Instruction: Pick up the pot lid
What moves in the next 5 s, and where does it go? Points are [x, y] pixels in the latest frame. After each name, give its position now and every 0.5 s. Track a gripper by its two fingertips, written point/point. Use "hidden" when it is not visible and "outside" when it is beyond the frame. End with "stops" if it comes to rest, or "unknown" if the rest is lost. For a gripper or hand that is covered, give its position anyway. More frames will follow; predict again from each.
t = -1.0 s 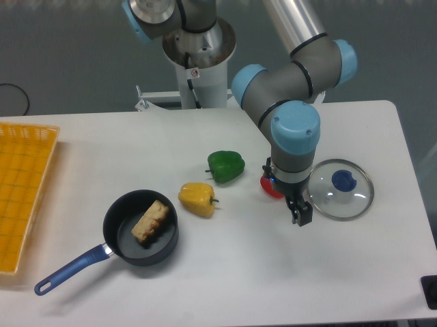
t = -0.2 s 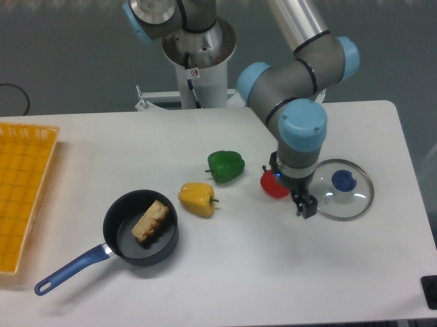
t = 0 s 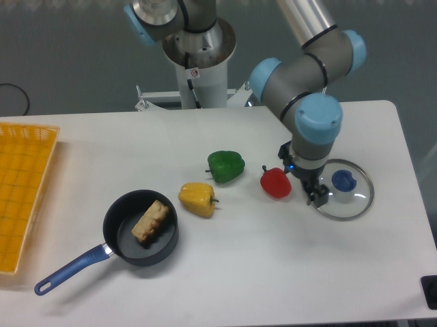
gripper: [309, 200]/[288, 172] [332, 195]/[307, 168] [349, 197]/[323, 170] [358, 187]/[336, 160] [364, 182]/[341, 156] [359, 183]/[336, 157] [357, 188]/[334, 162] [355, 196]/[331, 171] [354, 196]/[330, 171] stops

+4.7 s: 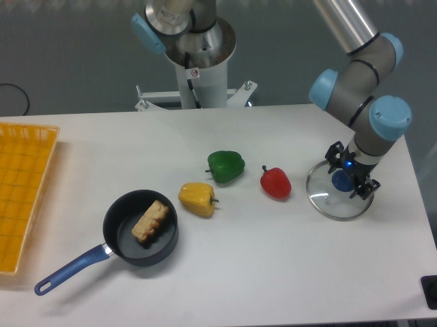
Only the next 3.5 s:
glass pot lid with blue knob: [340, 189] [341, 190] [342, 190] [343, 191] [342, 189] [327, 191] [308, 195] [296, 196]
gripper: [354, 195]/[332, 170] [352, 194]/[333, 173] [351, 193]/[334, 174] [350, 192]/[335, 175] [349, 192]/[334, 175] [336, 193]/[321, 175] [315, 198]/[300, 181] [303, 197]/[288, 179]

